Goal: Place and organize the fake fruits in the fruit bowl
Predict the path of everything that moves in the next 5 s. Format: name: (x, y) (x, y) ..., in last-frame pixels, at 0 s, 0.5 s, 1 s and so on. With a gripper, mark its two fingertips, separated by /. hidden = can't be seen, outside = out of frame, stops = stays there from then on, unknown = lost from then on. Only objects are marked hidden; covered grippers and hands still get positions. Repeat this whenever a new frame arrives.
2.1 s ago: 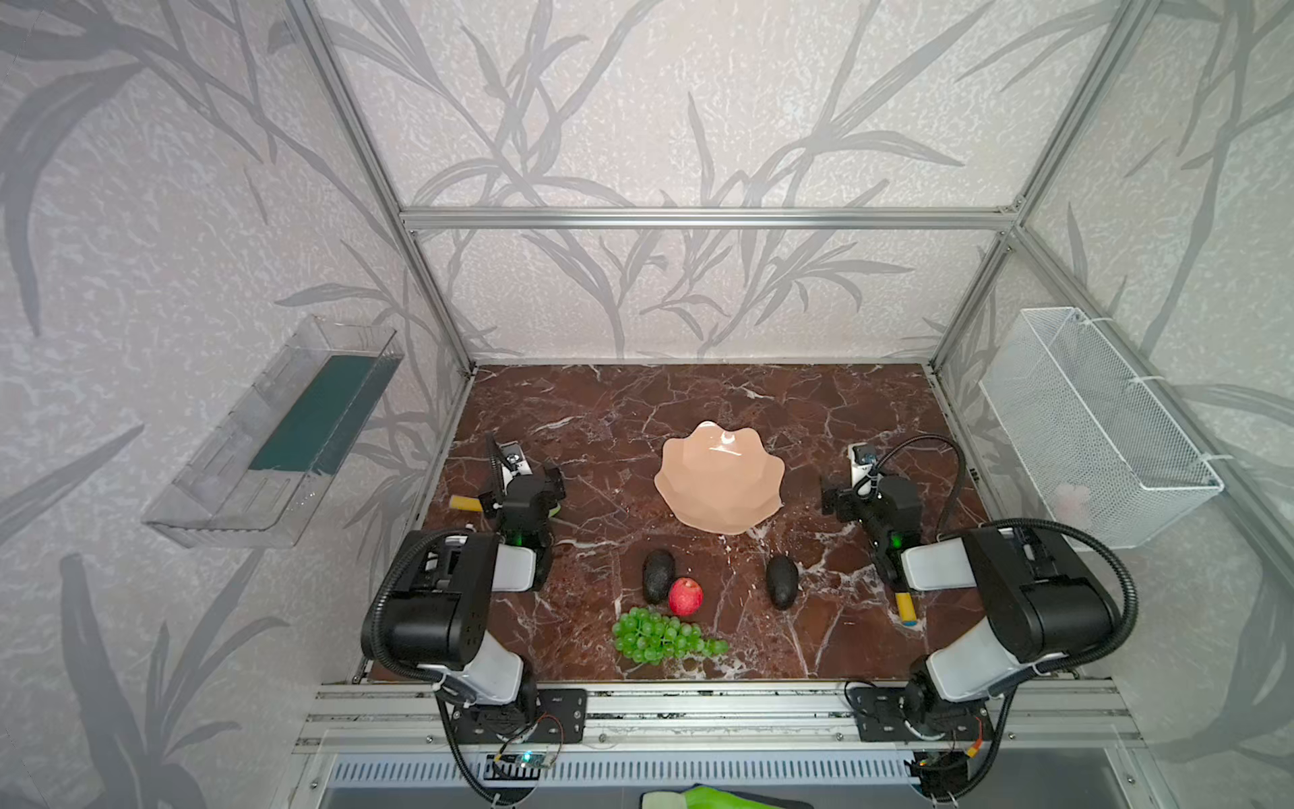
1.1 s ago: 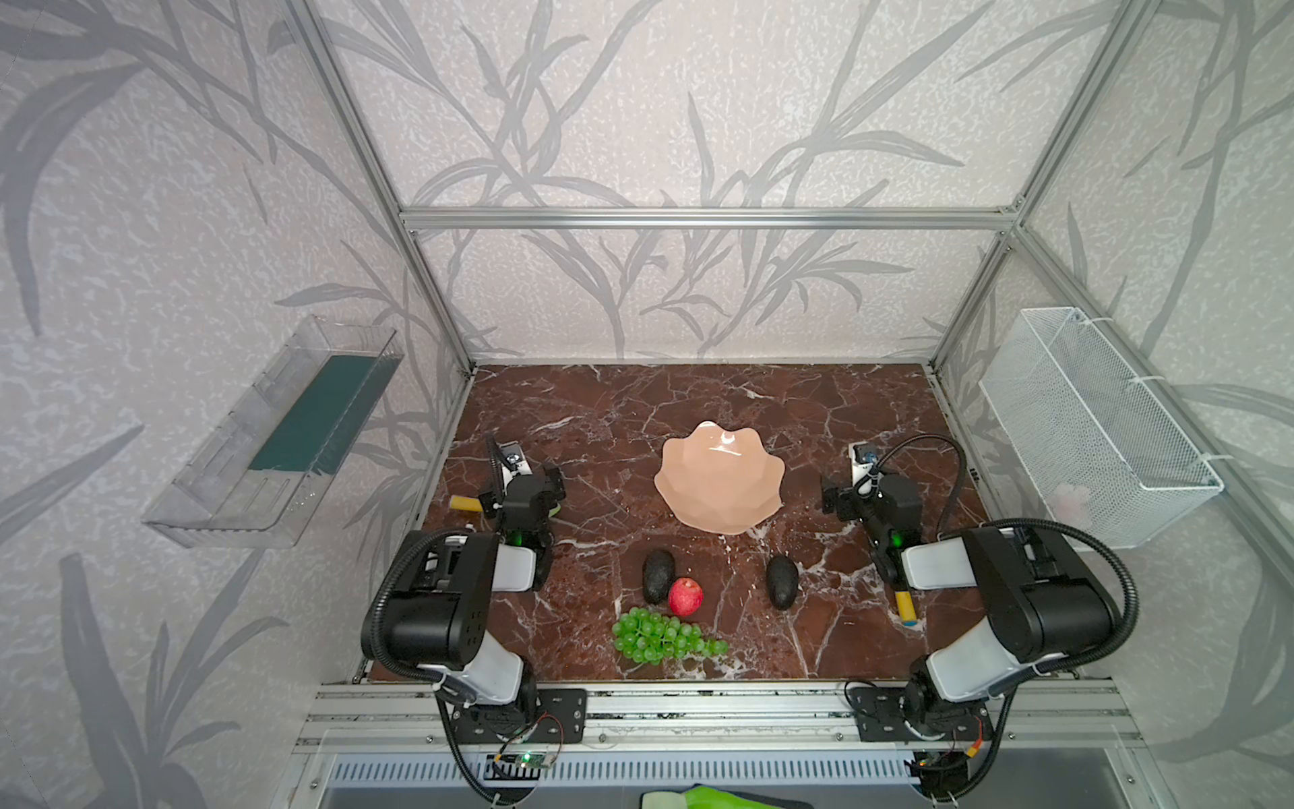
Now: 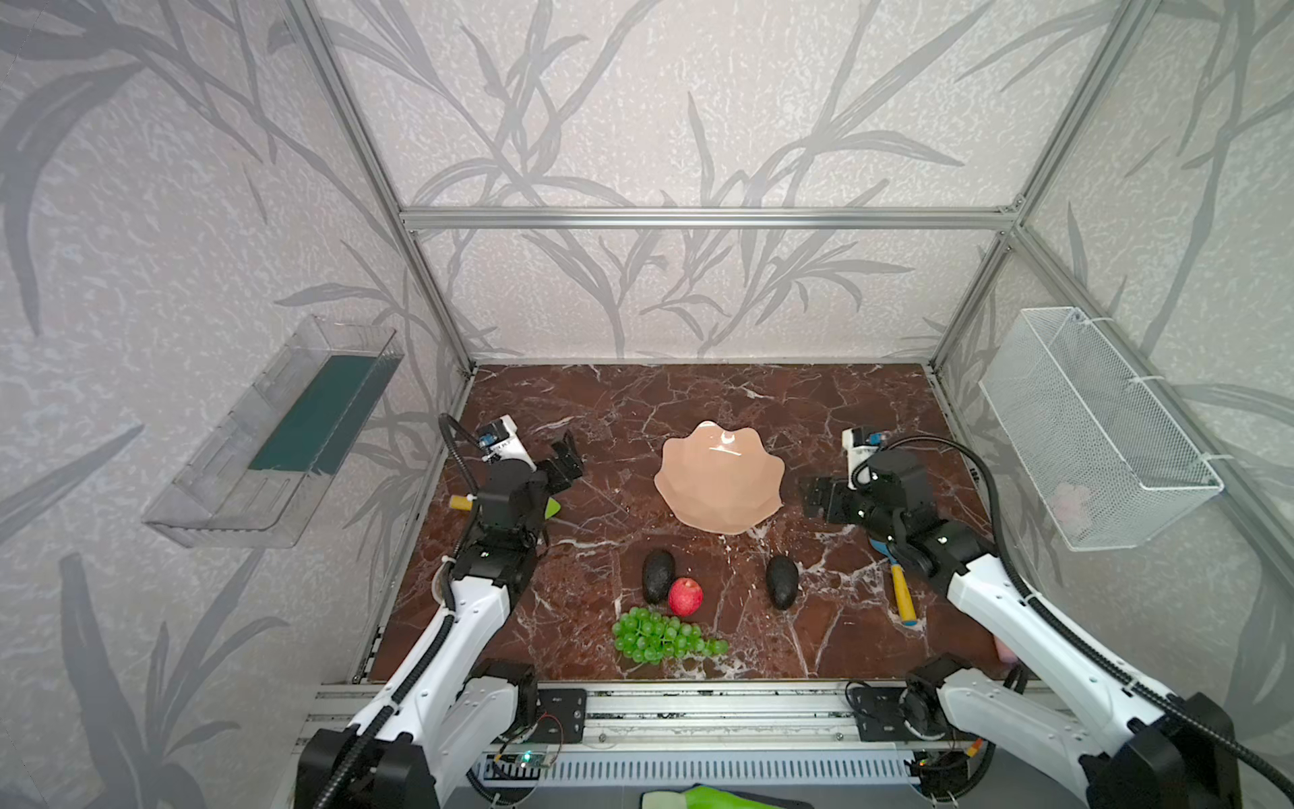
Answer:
dark avocado: (782, 580) (782, 580) (782, 580) (782, 546) (726, 476) (711, 478) stops
robot's left gripper: (523, 448)/(566, 431) (537, 460)/(579, 444) (529, 470)/(573, 454) (521, 474)/(567, 456) (517, 478)/(564, 460) (516, 480)/(563, 462) (513, 493)/(559, 474) (558, 512)/(598, 500) (606, 555)/(646, 555) (621, 568)/(662, 574) (633, 576)/(666, 580)
robot's right gripper: (799, 479)/(841, 480) (763, 570)/(806, 565) (767, 576)/(794, 574) (769, 532)/(796, 528) (711, 466)/(735, 459) (698, 475)/(720, 468) (691, 476)/(722, 467) (720, 443)/(768, 433) (739, 477)/(786, 468) stops

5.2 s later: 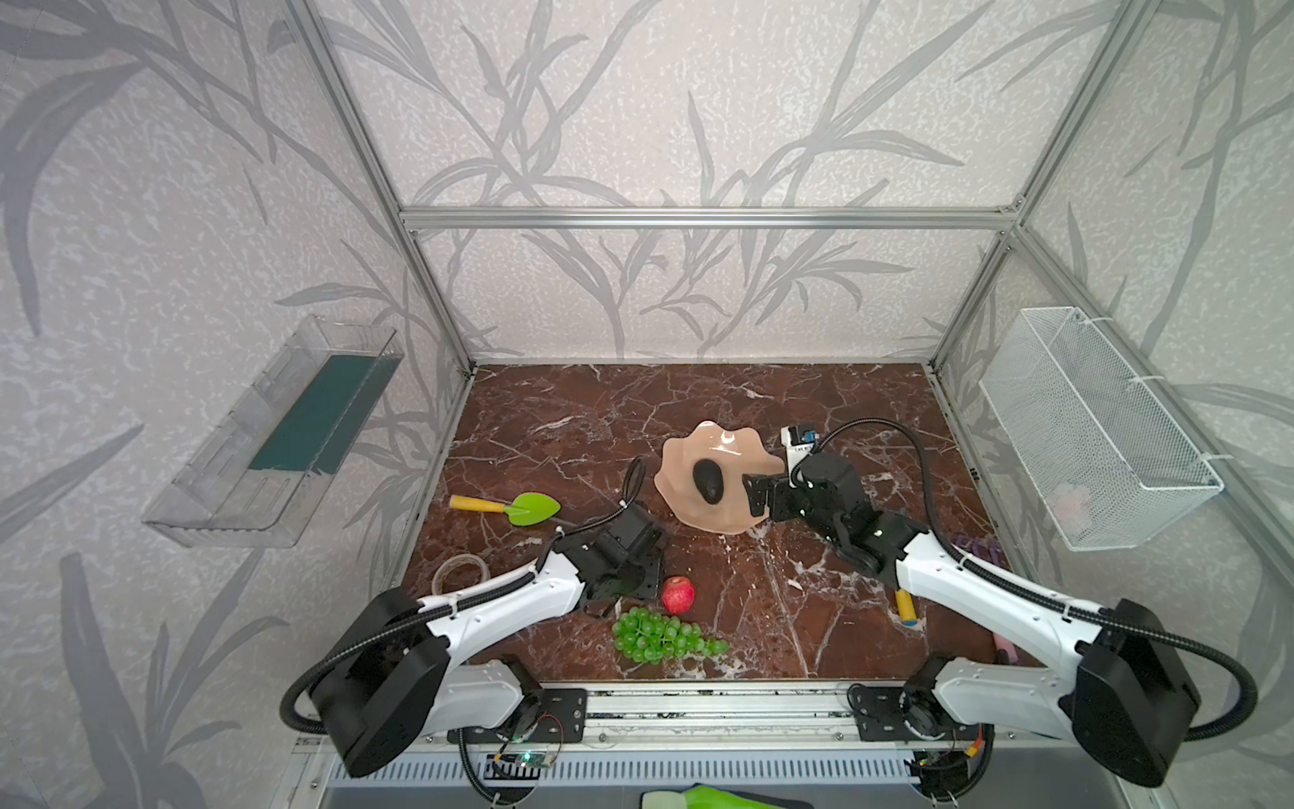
dark avocado: (651, 576) (672, 521) (726, 487) (741, 483) (738, 486) (736, 488) (736, 489) (736, 489) (736, 489) (736, 489) hidden
red apple: (677, 595) (681, 598) (677, 599) (675, 599) (675, 599) (675, 599) (675, 599) hidden hidden (704, 526) hidden
robot's left gripper: (630, 573)/(656, 576) (652, 511)/(679, 516) (718, 485)/(742, 491) (734, 484)/(757, 490) (723, 486)/(756, 495) (681, 440)/(722, 444) (544, 488)/(595, 478) (522, 494)/(576, 480) stops
robot's right gripper: (746, 476)/(792, 468) (755, 471)/(802, 466) (799, 475)/(848, 474) (807, 483)/(856, 483) (810, 485)/(859, 485) (759, 510)/(803, 498) (673, 584)/(713, 560) (651, 596)/(689, 576) (659, 600)/(686, 586) (677, 554)/(703, 541) (704, 498)/(729, 489)

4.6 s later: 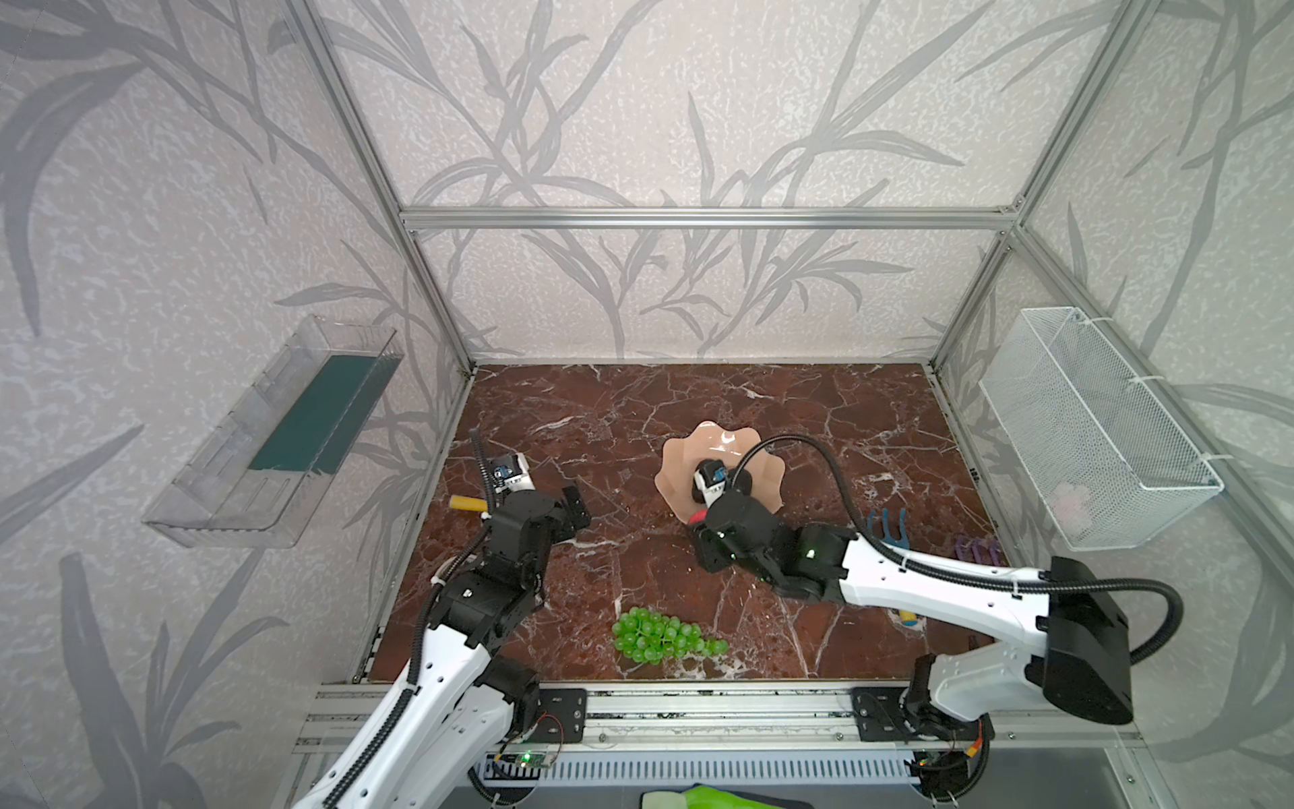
robot's right gripper: (688, 528)/(714, 516) (700, 498)/(724, 488) (692, 505)/(718, 494) (688, 499)/(726, 481) (664, 635)/(677, 582) (642, 667)/(652, 612) (639, 658)/(649, 615) (638, 645)/(646, 618) (642, 602)/(651, 577) (661, 598)/(677, 551) (651, 643)/(661, 595)

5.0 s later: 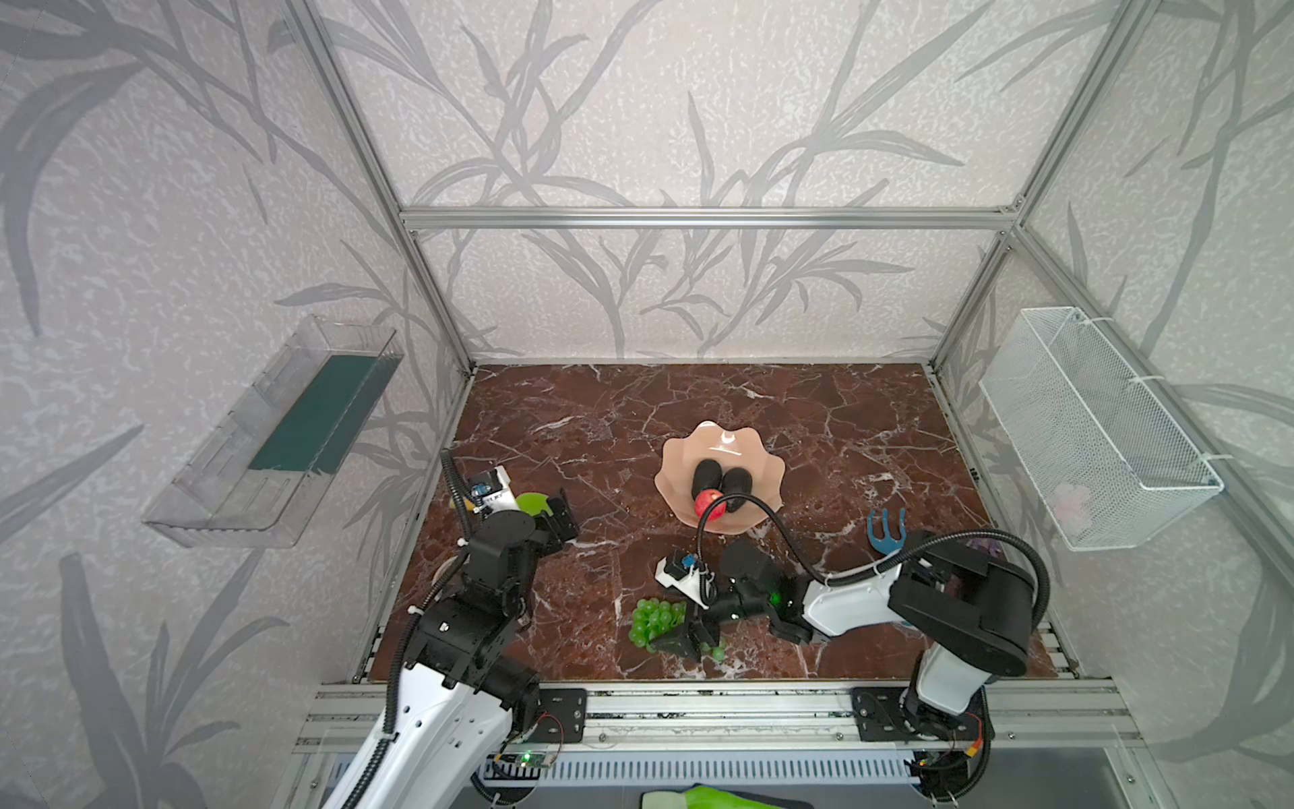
green grape bunch: (671, 629) (665, 621) (664, 618) (666, 585) (692, 503) (712, 481) stops
robot's left gripper: (506, 508)/(560, 490) (506, 508)/(560, 490) (506, 508)/(560, 490) (506, 508)/(560, 490) (505, 508)/(559, 490) (502, 508)/(556, 490) (498, 503)/(553, 485) (503, 490)/(557, 482) (485, 491)/(534, 476) (488, 475)/(537, 460) (491, 470)/(540, 457)
robot's right gripper: (651, 643)/(661, 595) (649, 638)/(658, 603) (651, 625)/(657, 605) (652, 600)/(658, 583) (683, 493)/(694, 479) (705, 469)/(717, 459) (707, 456)/(738, 433) (817, 466)/(868, 458) (835, 482)/(884, 479) (832, 471)/(881, 467) (836, 471)/(885, 469)

